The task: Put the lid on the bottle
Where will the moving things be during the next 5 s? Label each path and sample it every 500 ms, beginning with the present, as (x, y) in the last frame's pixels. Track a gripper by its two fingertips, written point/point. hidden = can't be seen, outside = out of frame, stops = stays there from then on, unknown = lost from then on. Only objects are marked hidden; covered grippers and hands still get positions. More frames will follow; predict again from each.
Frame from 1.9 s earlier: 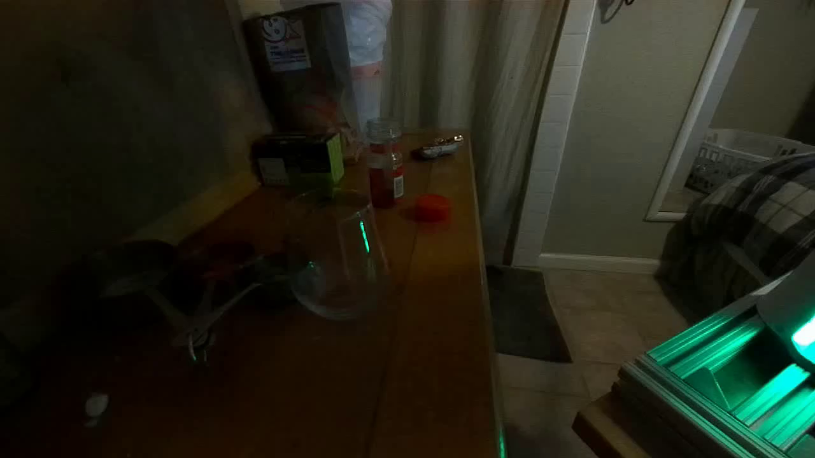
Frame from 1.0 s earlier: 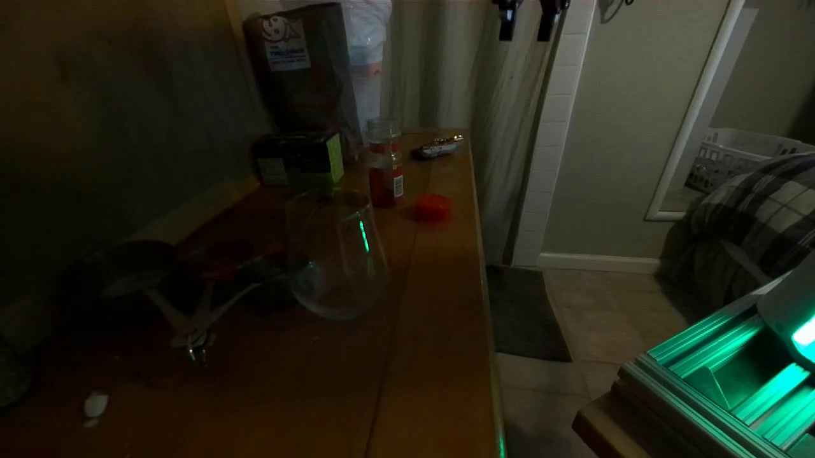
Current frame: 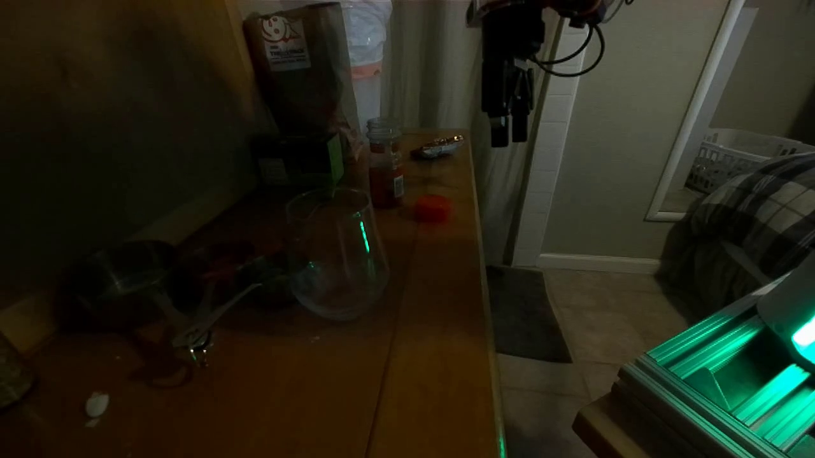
red lid: (432, 207) (432, 207) (432, 207) (432, 207) (432, 206) (432, 204) (438, 160) (446, 100) (419, 76) (396, 99) (387, 103)
gripper: (519, 141)/(501, 146) (483, 145)/(472, 155) (465, 162)/(458, 177) (450, 181)/(444, 199) (438, 197)/(434, 214) (437, 198)/(433, 210) (441, 160)/(439, 171) (450, 98)/(451, 105) (421, 77)/(423, 83) (398, 101)/(403, 107) (383, 100)/(387, 105)

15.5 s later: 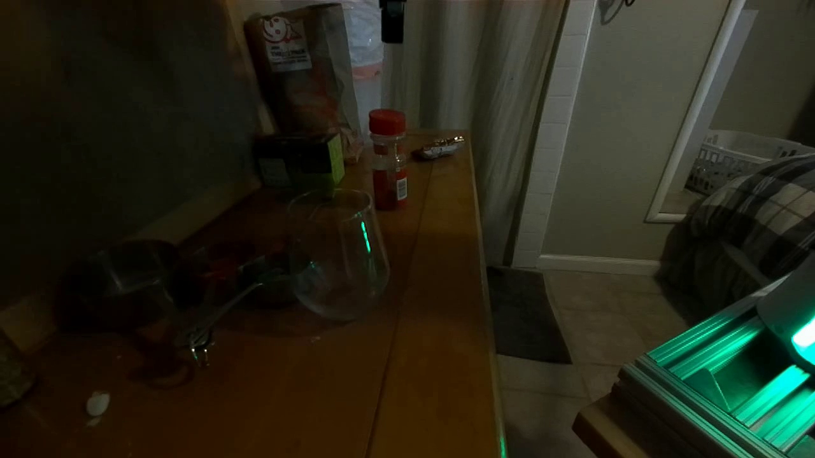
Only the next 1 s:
gripper: (390, 38)/(394, 40) outside outside

